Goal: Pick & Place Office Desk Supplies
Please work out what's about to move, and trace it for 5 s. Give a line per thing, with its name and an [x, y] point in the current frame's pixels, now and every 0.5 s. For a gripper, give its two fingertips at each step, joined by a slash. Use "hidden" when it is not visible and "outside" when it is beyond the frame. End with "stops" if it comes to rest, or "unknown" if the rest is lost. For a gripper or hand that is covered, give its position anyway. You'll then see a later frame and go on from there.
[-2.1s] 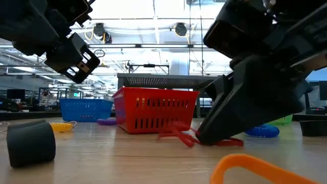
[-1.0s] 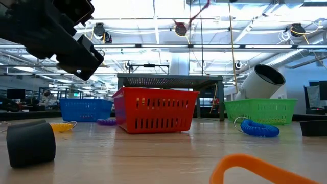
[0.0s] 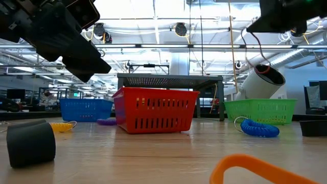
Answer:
robot's right gripper: [247, 28]/[247, 28] [247, 33]/[249, 33] [238, 30]/[243, 35] outside outside/[250, 17] [292, 54]/[276, 70] [307, 98]/[298, 107] [286, 92]/[276, 100] [258, 109]/[251, 114] [252, 109]/[245, 115] [252, 109]/[244, 115]

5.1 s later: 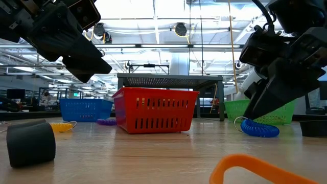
blue coil keychain: [259, 129] [257, 129] [248, 116] [230, 84] [221, 24] [226, 7] [215, 4] hidden hidden hidden hidden
robot's left gripper: [109, 69]/[99, 57] [109, 69]/[99, 57] [109, 69]/[99, 57] [109, 69]/[99, 57] [109, 69]/[99, 57] [112, 60]/[103, 46] outside outside outside outside outside
robot's right gripper: [252, 109]/[244, 115] [255, 117]/[246, 120] [241, 131]/[237, 132] [222, 92]/[221, 92] [216, 22]/[216, 23] [223, 14]/[223, 14] [208, 5]/[208, 5] outside outside outside [185, 18]/[185, 18]

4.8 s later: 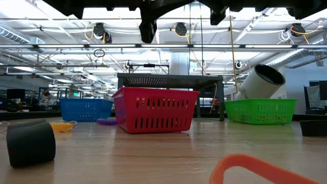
blue coil keychain: hidden [189, 28] [196, 6] [199, 3] [200, 3] [200, 3] [200, 3] [200, 4] [200, 4] [201, 3] [202, 1]
robot's left gripper: outside outside outside outside [190, 2]/outside [190, 3]/outside [190, 5]/outside [192, 4]/outside [192, 1]/outside outside outside
robot's right gripper: [183, 3]/[183, 3] [190, 31]/[190, 31] [192, 7]/[192, 7] [194, 4]/[194, 4] [194, 4]/[194, 4] [194, 4]/[194, 4] [194, 5]/[194, 5] [193, 4]/[193, 4] [193, 5]/[192, 5] [193, 5]/[192, 5] [194, 1]/[191, 9]

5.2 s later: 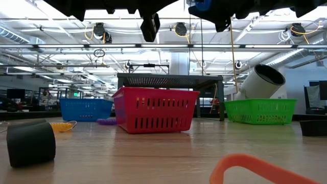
blue coil keychain: [202, 1] [201, 14] [187, 32] [150, 40] [103, 45] [87, 64] [83, 73] hidden hidden hidden hidden
robot's left gripper: outside [189, 3]/[189, 2] [185, 26]/[185, 26] [145, 27]/[145, 26] [102, 40]/[102, 40] [86, 63]/[86, 63] [82, 70]/[82, 69] [91, 64]/[96, 62] [114, 41]/[117, 36] [113, 42]/[110, 37] [99, 83]/[94, 82]
robot's right gripper: outside/[190, 11] [197, 4]/[191, 17] [196, 4]/[191, 16] [197, 4]/[191, 17] [196, 4]/[191, 17] [195, 6]/[191, 18] [195, 6]/[191, 18] [195, 6]/[191, 18] [196, 6]/[191, 18] [195, 13]/[190, 22] [185, 38]/[183, 42]

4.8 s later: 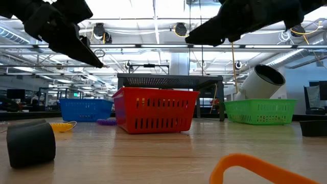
purple coil keychain: [107, 122] [107, 122] [107, 122] [107, 122] [107, 121] [107, 120] [103, 98] [107, 59] [97, 55] [91, 58] hidden
robot's left gripper: [103, 66]/[99, 64] [100, 101]/[95, 102] [107, 114]/[101, 117] [106, 125]/[101, 127] [109, 124]/[109, 125] [113, 119]/[113, 119] [108, 94]/[107, 94] [110, 52]/[110, 52] [99, 49]/[99, 48] [96, 46]/[96, 47] [90, 51]/[95, 52]
robot's right gripper: [191, 35]/[187, 40] [184, 37]/[182, 42] [184, 38]/[182, 42] [184, 38]/[182, 42] [184, 38]/[182, 42] [184, 37]/[182, 42] [184, 36]/[181, 41] [181, 28]/[180, 34] [179, 21]/[178, 29] [178, 40]/[179, 44] [182, 39]/[184, 45]

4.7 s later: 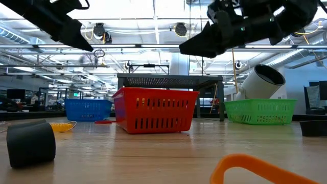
black tape roll: [315, 128] [315, 128] [315, 128] [315, 128] [315, 128] [315, 128] [315, 128] [315, 128] [315, 128] [306, 118] [293, 104]
robot's left gripper: [92, 49]/[94, 50] [93, 57]/[98, 55] [104, 26]/[98, 12] outside outside outside outside outside outside stops
robot's right gripper: [181, 47]/[182, 51] [183, 31]/[183, 40] [185, 6]/[184, 16] [180, 19]/[179, 25] [222, 32]/[218, 37] [293, 44]/[276, 57] [306, 96]/[293, 97] [308, 100]/[295, 101] [318, 128]/[305, 127] [309, 131]/[309, 130] [254, 69]/[254, 69]

